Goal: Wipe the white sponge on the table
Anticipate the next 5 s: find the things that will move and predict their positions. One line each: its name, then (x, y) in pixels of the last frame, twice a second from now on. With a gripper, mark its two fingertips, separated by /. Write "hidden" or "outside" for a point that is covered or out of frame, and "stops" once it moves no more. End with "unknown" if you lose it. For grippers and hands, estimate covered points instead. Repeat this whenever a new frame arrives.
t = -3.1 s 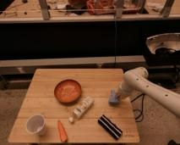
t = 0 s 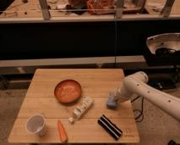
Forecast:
light blue sponge: (112, 102) (112, 101) (113, 101) (109, 101) (108, 97) (110, 91) (113, 93) (115, 98) (111, 101) (106, 99) (106, 95)
robot's right gripper: (115, 103)/(114, 102) (116, 103)/(114, 102) (116, 103)/(114, 102) (112, 103)/(110, 102) (109, 99)/(108, 98) (112, 93)/(111, 92) (116, 94)/(115, 93) (118, 101)/(117, 100) (115, 104)/(114, 103) (109, 102)/(107, 101) (107, 96)/(106, 95)

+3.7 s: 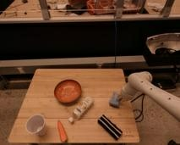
light blue sponge: (115, 100) (109, 102) (105, 98) (107, 93) (115, 93) (117, 100) (108, 103) (103, 99) (107, 92) (113, 95) (116, 102)
robot's right gripper: (118, 103)/(117, 102) (111, 104)/(110, 102) (108, 100)/(106, 99) (109, 94)/(108, 93) (119, 95)/(117, 94) (121, 104)/(120, 102) (111, 105)/(110, 104) (105, 100)/(103, 99) (109, 94)/(108, 93) (115, 97)/(114, 96) (119, 105)/(118, 104)

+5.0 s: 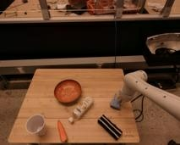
light blue sponge: (116, 102) (108, 102) (103, 100) (106, 92) (113, 93) (113, 101) (106, 104) (103, 97) (104, 91) (111, 94) (114, 102)
robot's right gripper: (119, 105)/(118, 104) (112, 107)/(110, 106) (105, 101)/(103, 100) (110, 93)/(108, 92) (117, 95)/(116, 94) (119, 105)/(117, 104) (110, 106)/(108, 105) (104, 98)/(102, 97) (107, 93)/(106, 92) (114, 96)/(113, 95) (117, 105)/(116, 104)

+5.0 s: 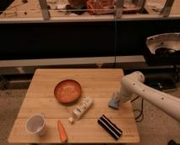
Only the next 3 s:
light blue sponge: (114, 102) (107, 107) (101, 100) (108, 94) (115, 96) (116, 104) (108, 107)
robot's right gripper: (117, 105)/(116, 104) (111, 109)/(109, 108) (104, 101)/(103, 100) (110, 94)/(108, 93) (119, 98)/(118, 97) (120, 107)/(119, 106) (109, 109)/(108, 108)

